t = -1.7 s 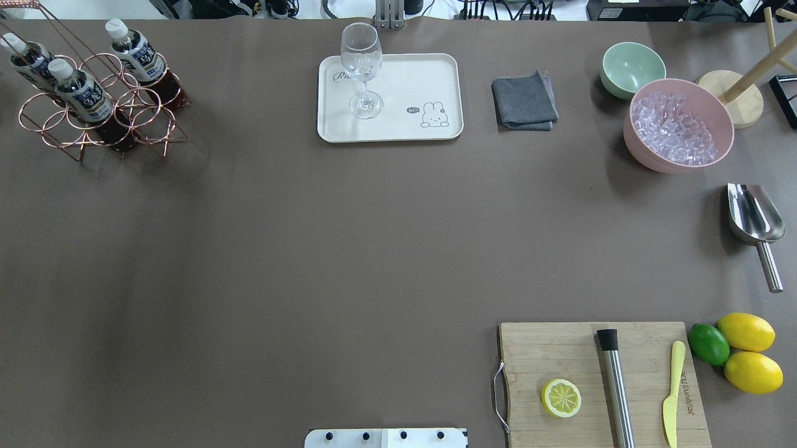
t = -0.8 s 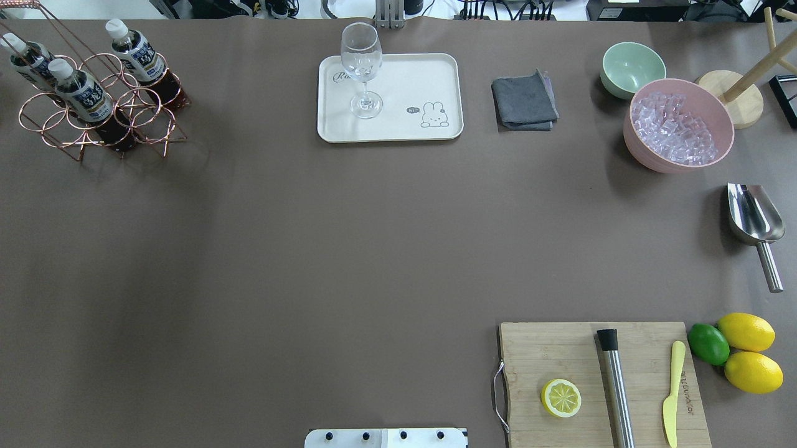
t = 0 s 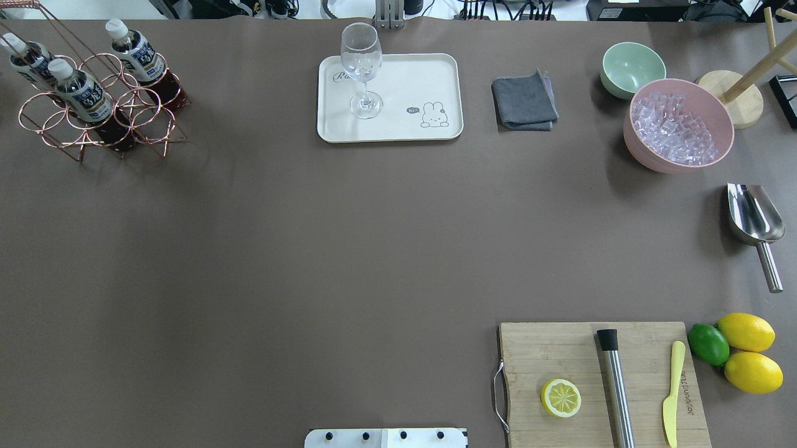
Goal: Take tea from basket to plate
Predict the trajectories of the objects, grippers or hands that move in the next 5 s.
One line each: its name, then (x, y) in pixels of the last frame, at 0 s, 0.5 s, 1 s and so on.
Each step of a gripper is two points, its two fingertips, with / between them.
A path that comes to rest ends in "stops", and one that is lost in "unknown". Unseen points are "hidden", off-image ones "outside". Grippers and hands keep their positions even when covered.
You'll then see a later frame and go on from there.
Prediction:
copper wire basket: (100, 100) (100, 100) (100, 100) (100, 100) (100, 100) (99, 100) (95, 102) (88, 118) (119, 143) (172, 172) (253, 207)
tea bottle with white cap: (148, 67) (148, 67) (148, 67) (148, 67) (148, 67) (148, 67) (143, 68) (142, 76) (177, 94) (230, 120) (305, 154)
tea bottle with white cap: (95, 107) (95, 107) (95, 107) (95, 107) (95, 107) (94, 107) (90, 109) (84, 124) (117, 152) (172, 183) (255, 218)
tea bottle with white cap: (45, 75) (45, 75) (45, 75) (45, 75) (45, 75) (44, 75) (38, 76) (25, 85) (49, 110) (98, 141) (179, 177)
robot's left gripper: outside outside outside/(24, 42) outside/(48, 35) (30, 5)/(29, 48) (23, 9)/(21, 42) (15, 20)/(15, 30) outside outside (72, 68)/(71, 83) (195, 122)/(197, 136)

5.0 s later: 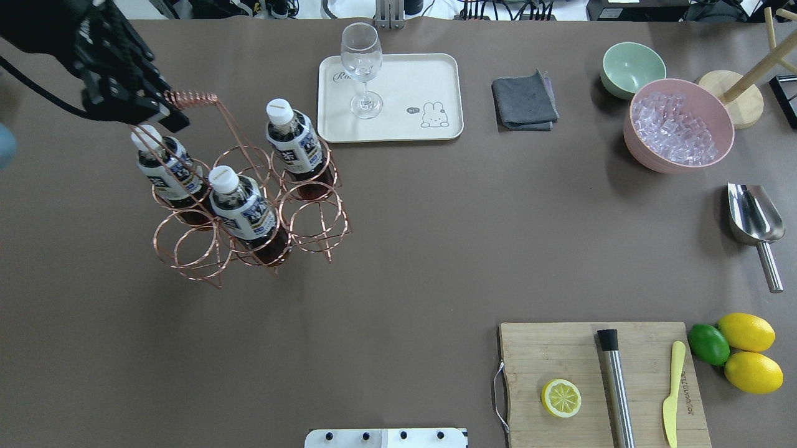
copper wire basket: (248, 205) (309, 222) (352, 235) (368, 240) (383, 246) stops
tea bottle with white cap: (300, 152) (357, 172) (397, 188) (411, 196) (426, 205) (430, 208) (431, 209) (432, 210) (433, 215) (433, 182) (434, 145)
tea bottle with white cap: (249, 217) (311, 236) (355, 251) (371, 259) (388, 268) (393, 270) (393, 269) (393, 269) (394, 270) (394, 266) (393, 262)
tea bottle with white cap: (173, 175) (237, 196) (284, 213) (302, 224) (320, 235) (325, 238) (326, 238) (326, 238) (325, 232) (322, 234) (319, 236)
robot's left gripper: (185, 117)/(186, 130) (278, 145)/(281, 157) (343, 181)/(347, 193) (374, 195)/(378, 208) (377, 200)/(381, 212) (381, 205)/(386, 217) (384, 204)/(388, 216) (383, 202)/(387, 215) (379, 205)/(383, 218) stops
robot's right gripper: outside outside outside (699, 173)/(761, 192) (585, 168)/(645, 192) (503, 162)/(558, 188) (450, 168)/(499, 197) (425, 185)/(471, 211) (428, 192)/(449, 204) (429, 176)/(447, 187) (453, 97)/(471, 112)

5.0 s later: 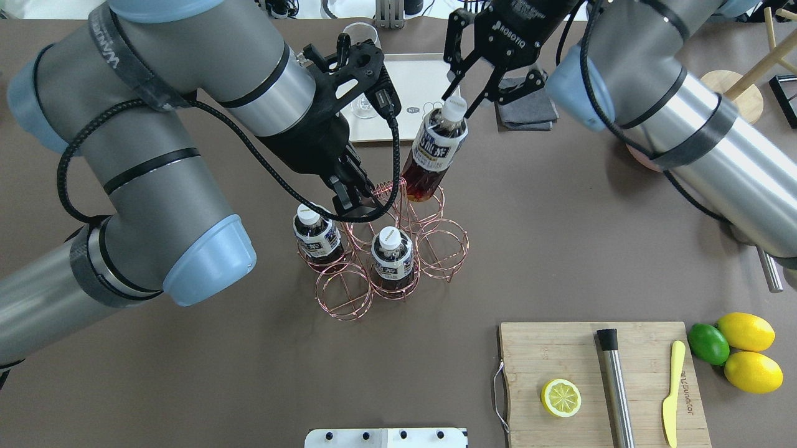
copper wire basket: (385, 245) (385, 247) (394, 211) (298, 170) (218, 130) (145, 95) (106, 83) (108, 91) (111, 79) (116, 76) (120, 78)
tea bottle with white cap: (433, 151) (444, 86) (455, 80) (437, 92) stops
tea bottle with white cap: (394, 261) (390, 267) (397, 232) (302, 184) (213, 138) (137, 101) (98, 90) (94, 95) (96, 85) (101, 85) (109, 84)
tea bottle with white cap: (319, 236) (320, 233) (327, 207) (225, 167) (143, 129) (70, 88) (37, 64) (48, 65) (60, 51) (67, 47) (72, 44)
robot's left gripper: (378, 206)/(382, 218) (377, 203)/(381, 216) (354, 169)/(358, 182) (232, 87)/(236, 98) (106, 27)/(111, 37) outside/(31, 8) outside/(9, 7) outside outside outside outside/(13, 5)
robot's right gripper: (450, 105)/(469, 119) (459, 40)/(476, 55) (464, 45)/(481, 56) (441, 63)/(457, 70) (422, 56)/(460, 69) (432, 43)/(483, 60) (555, 82)/(608, 94) outside outside outside outside

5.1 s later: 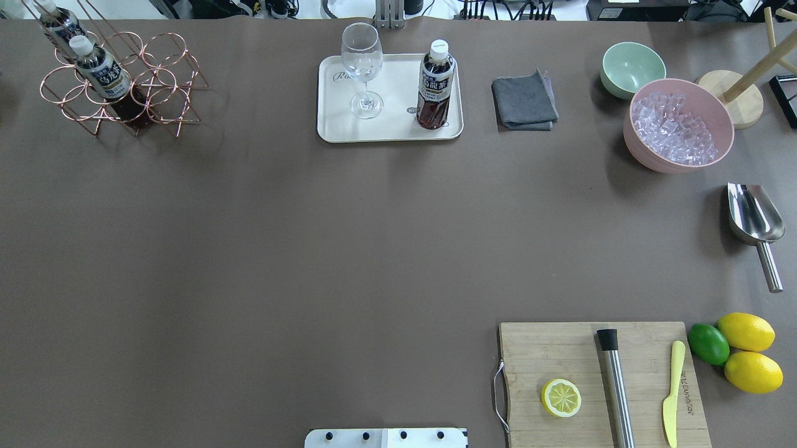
robot's left gripper: outside/(13, 5) outside outside outside outside outside outside outside outside outside outside

